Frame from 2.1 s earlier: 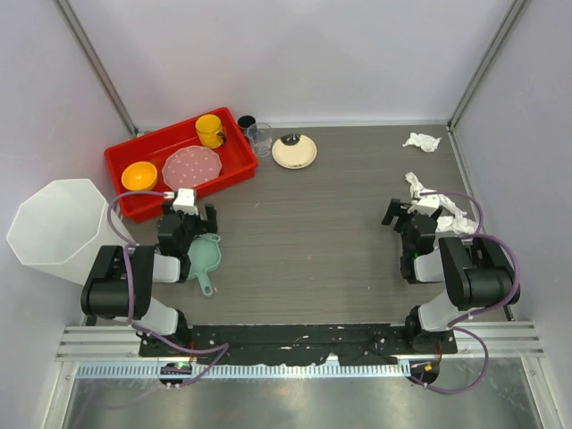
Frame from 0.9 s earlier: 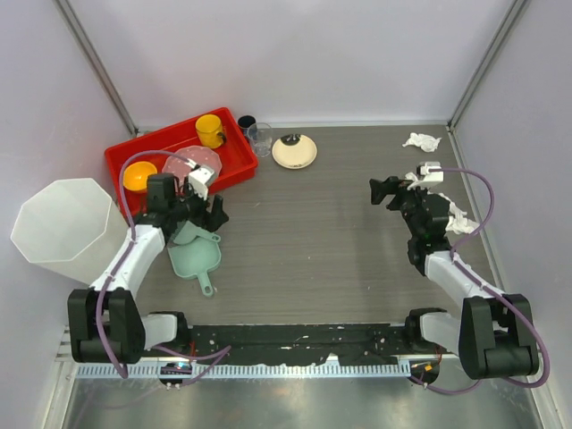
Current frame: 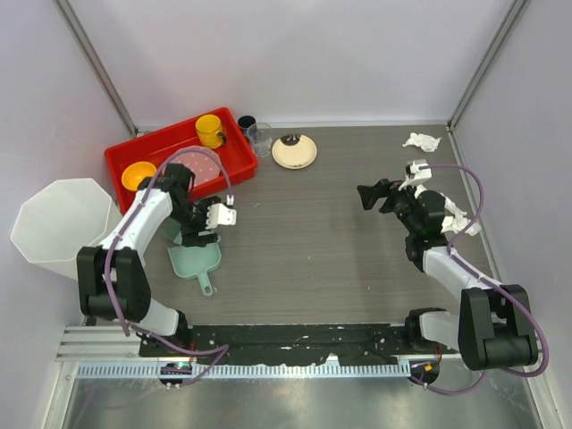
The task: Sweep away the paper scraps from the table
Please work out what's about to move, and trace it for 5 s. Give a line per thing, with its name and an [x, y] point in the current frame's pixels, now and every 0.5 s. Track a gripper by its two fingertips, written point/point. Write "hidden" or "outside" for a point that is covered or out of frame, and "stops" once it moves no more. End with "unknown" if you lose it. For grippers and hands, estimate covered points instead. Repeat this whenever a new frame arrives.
green hand brush: [189, 233] [189, 233] [187, 232] [191, 230] [213, 211] [229, 216] [226, 215] [226, 215] [263, 200] [292, 180] [300, 185]
robot's left gripper: [208, 223]/[206, 246] [213, 225]/[207, 246] [211, 233]/[209, 240] [215, 229]/[215, 231] [236, 190]/[238, 193] [248, 195]/[250, 198] [247, 193]/[249, 196] [246, 191]/[252, 202] [233, 194]/[251, 210] [210, 248]/[226, 258] [214, 259]/[228, 265]
robot's right gripper: [359, 186]/[383, 183] [357, 188]/[381, 184] [357, 188]/[381, 184] [358, 183]/[380, 182] [297, 159]/[318, 158] [252, 183]/[267, 185] [245, 188]/[256, 190] [249, 192]/[251, 193] [277, 181]/[279, 181] [305, 164]/[307, 164] [311, 171]/[313, 171]

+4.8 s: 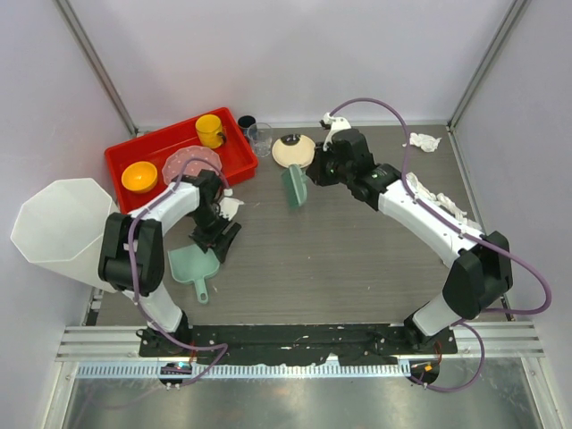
green hand brush: [298, 184] [303, 186] [324, 170] [351, 167] [357, 169] [352, 172] [344, 173] stops
green dustpan: [195, 265] [204, 253] [250, 253] [292, 244] [305, 239] stops
white faceted bin: [75, 233] [75, 233] [75, 233] [75, 233] [75, 233] [75, 233] [75, 233] [75, 233] [77, 228] [142, 211] [185, 197]
robot's left gripper: [208, 252]/[224, 261] [223, 263]/[224, 263] [252, 276]/[252, 277] [299, 260]/[299, 260] [301, 243]/[307, 267] [196, 143]/[229, 160] [93, 197]/[137, 208] [67, 223]/[113, 228] [116, 223]/[116, 223] [152, 204]/[152, 204] [215, 206]/[215, 206]
robot's right gripper: [309, 172]/[312, 172] [314, 173]/[316, 172] [333, 161]/[336, 161] [368, 159]/[371, 160] [370, 162]/[373, 162] [365, 165]/[368, 165] [360, 164]/[362, 164] [359, 172]/[362, 172] stops

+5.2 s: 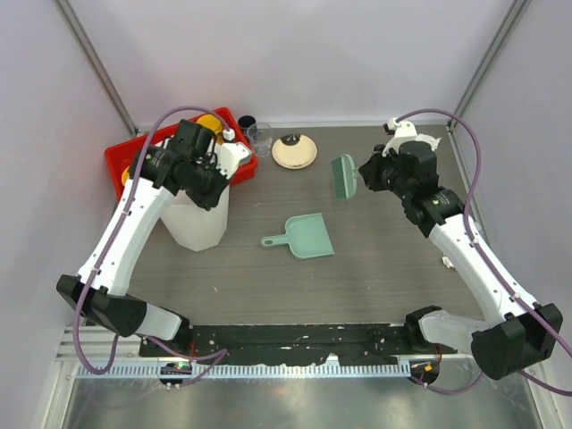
green hand brush: [347, 176] [348, 177] [349, 179] [358, 177] [371, 177] [371, 179] [369, 181] [366, 181] stops
robot's left gripper: [217, 203]/[217, 204] [219, 205]/[220, 205] [214, 178]/[236, 204] [287, 214]/[293, 248] [271, 216]/[276, 244] [279, 224]/[281, 252] [282, 193]/[289, 223] [275, 226]/[281, 256] [273, 226]/[281, 255] [274, 237]/[280, 264] [275, 219]/[283, 247]
robot's right gripper: [362, 169]/[365, 169] [363, 169]/[365, 169] [363, 172]/[366, 172] [372, 169]/[375, 169] [382, 168]/[385, 168] [384, 169]/[386, 169] [381, 170]/[384, 170] [379, 170]/[382, 170] stops

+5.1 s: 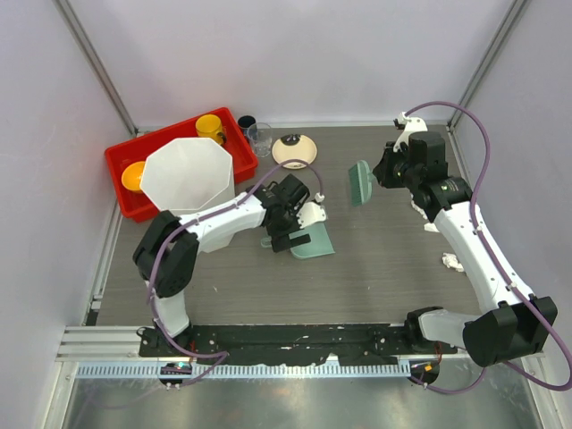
green hand brush: [364, 182] [364, 182] [365, 180] [392, 127] hidden hidden [371, 167] [351, 187] [362, 178] [354, 185] [339, 194]
green dustpan: [305, 237] [305, 237] [307, 238] [306, 237] [305, 237] [305, 237] [303, 236] [300, 233] [302, 229] [305, 227] [308, 222]
large white paper scrap: hidden hidden hidden [422, 142] hidden hidden [360, 177] [336, 202] [338, 202] [338, 202] hidden
robot's left gripper: [275, 220]/[282, 248] [262, 240]/[270, 265] [268, 249]/[270, 256] [265, 250]/[268, 257] [264, 250]/[267, 257] [263, 249]/[266, 256] [263, 248]/[266, 255] [260, 245]/[263, 253] [261, 242]/[264, 249] [264, 239]/[267, 246] [268, 236]/[272, 243]
robot's right gripper: [377, 171]/[379, 171] [377, 171]/[379, 171] [377, 171]/[380, 171] [398, 121]/[401, 121] [418, 106]/[420, 104] [398, 136]/[400, 134] [361, 166]/[363, 165] [358, 171]/[361, 170] [361, 162]/[364, 161] [355, 171]/[358, 170] [339, 183]/[342, 182]

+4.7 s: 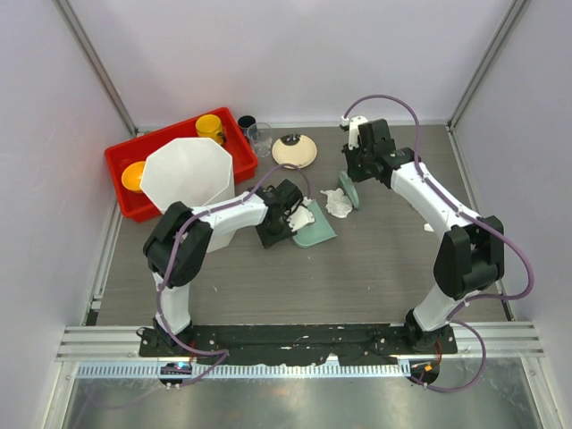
green hand brush: [349, 188] [329, 200] [360, 176] [368, 158] [368, 158] [341, 175] [333, 177] [354, 144] [391, 100] [375, 130] [365, 135]
green dustpan: [307, 226] [309, 219] [315, 202] [311, 201] [303, 211] [305, 208] [309, 208] [317, 189] [316, 161] [279, 111] [172, 103]
large white paper scrap: [338, 202] hidden [332, 178] [338, 181] [341, 183] [324, 198] [314, 208] [317, 194] [313, 168] [278, 121] [182, 115]
robot's left gripper: [265, 239]/[268, 246] [269, 233]/[272, 240] [274, 223]/[278, 230] [281, 209]/[285, 216] [261, 232]/[265, 238] [265, 222]/[268, 228] [270, 223]/[274, 230] [278, 209]/[282, 216] [270, 191]/[275, 198] [237, 158]/[244, 165] [142, 160]/[153, 165]
robot's right gripper: [349, 175]/[352, 174] [336, 185]/[338, 184] [366, 164]/[369, 163] [367, 145]/[370, 144] [371, 141]/[374, 140] [344, 162]/[346, 160] [336, 168]/[338, 168] [365, 135]/[367, 134] [409, 102]/[413, 102] [391, 126]/[395, 125] [383, 129]/[386, 129]

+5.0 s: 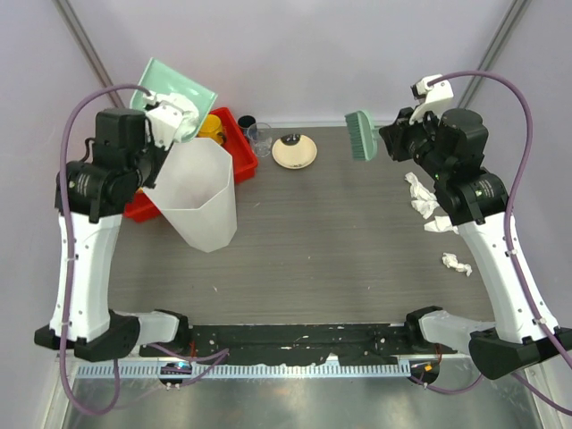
green hand brush: [365, 135] [358, 137] [355, 138] [351, 139] [349, 140] [354, 139] hidden [420, 189] [374, 189] [336, 208] [319, 182]
green dustpan: [170, 103] [160, 120] [165, 133] [165, 137] [159, 143] [137, 104] [204, 71] [310, 179] [296, 231] [288, 243] [281, 248]
large white paper scrap: [181, 115] [165, 127] [165, 137] [203, 146] [215, 165] hidden hidden hidden hidden hidden hidden
small white paper scrap: [413, 181] [413, 181] [413, 181] [413, 181] [413, 181] [413, 181] [413, 181] [409, 181] [357, 184] [298, 213] [295, 210]
small white paper scrap: [424, 194] [424, 194] [424, 194] [424, 194] [424, 194] [424, 194] [424, 194] [420, 194] [377, 193] [327, 220] [330, 210]
small white paper scrap: [425, 208] [425, 208] [425, 208] [425, 208] [425, 208] [425, 208] [425, 208] [423, 209] [383, 207] [334, 241] [336, 240]
robot's left gripper: [140, 161]/[151, 166] [101, 168]/[108, 177] [105, 157]/[110, 167] [101, 148]/[106, 158] [103, 165]/[105, 175] [66, 130]/[71, 140] [153, 98]/[160, 108] [256, 197]/[258, 206] [248, 240]/[250, 248] [245, 246]/[247, 254] [225, 259]/[227, 267]
robot's right gripper: [383, 130]/[386, 129] [375, 132]/[378, 131] [374, 132]/[377, 132] [371, 132]/[374, 131] [370, 135]/[373, 134] [378, 132]/[381, 131] [437, 138]/[441, 138] [420, 170]/[422, 169] [369, 177]/[371, 177] [345, 189]/[348, 189] [318, 164]/[320, 164]

